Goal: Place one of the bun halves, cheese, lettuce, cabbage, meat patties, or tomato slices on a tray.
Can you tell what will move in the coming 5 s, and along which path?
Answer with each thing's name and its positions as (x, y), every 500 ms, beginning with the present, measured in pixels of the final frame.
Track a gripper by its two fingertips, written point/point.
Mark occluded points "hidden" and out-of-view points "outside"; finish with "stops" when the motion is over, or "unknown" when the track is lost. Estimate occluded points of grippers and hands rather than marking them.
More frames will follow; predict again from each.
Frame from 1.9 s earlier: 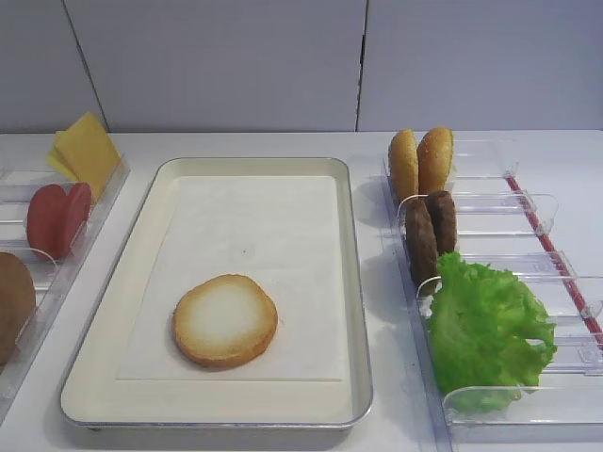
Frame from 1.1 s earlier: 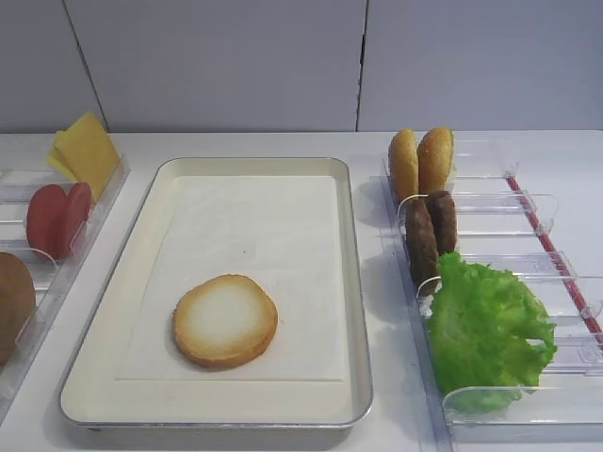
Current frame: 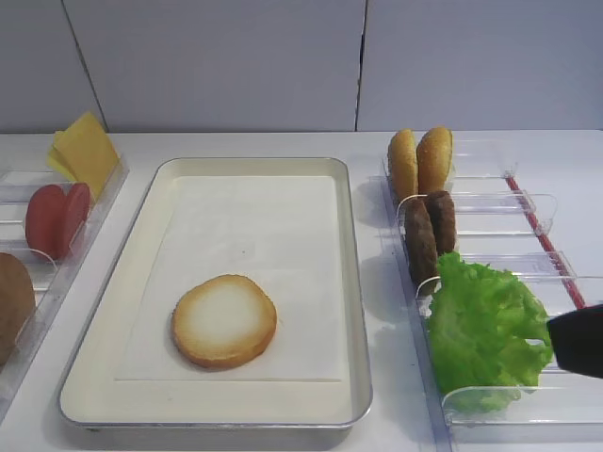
round green lettuce leaf: (483, 329) (483, 329) (483, 329) (483, 329) (483, 329) (483, 329) (483, 329) (483, 329) (481, 329) (469, 313) (432, 290)
robot's right gripper: (585, 346)/outside (517, 319)/(558, 303) (494, 231)/(535, 225) (448, 261)/(495, 244) (438, 276)/(490, 260) (434, 297)/(471, 287) (445, 292)/(474, 286) (460, 290)/(466, 289) (463, 294)/(469, 292) (465, 281)/(471, 280) (437, 250)/(444, 249)

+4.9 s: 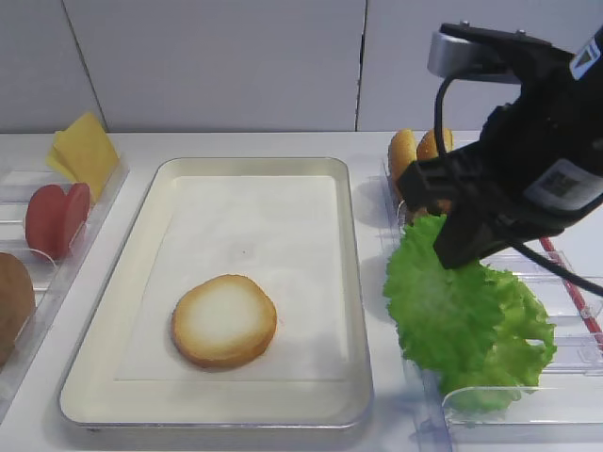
round green lettuce leaf: (443, 294) (370, 273) (258, 272) (180, 276) (194, 291) (207, 307) (214, 313) (219, 315) (224, 316) stops
robot's right gripper: (448, 256)/(454, 255) (375, 228)/(381, 228) (249, 212)/(255, 212) (171, 240)/(178, 239) (168, 272)/(174, 271) (212, 271)/(217, 270) (232, 276)/(237, 274) (215, 286)/(258, 273) (214, 297)/(278, 272) (237, 246)/(301, 210) (277, 211)/(347, 172)

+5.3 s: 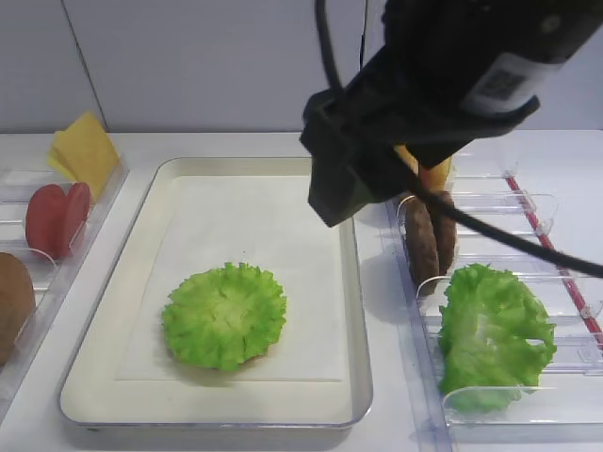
robot's right gripper: (331, 202)/(403, 157) (470, 152)/(548, 113) outside outside stops

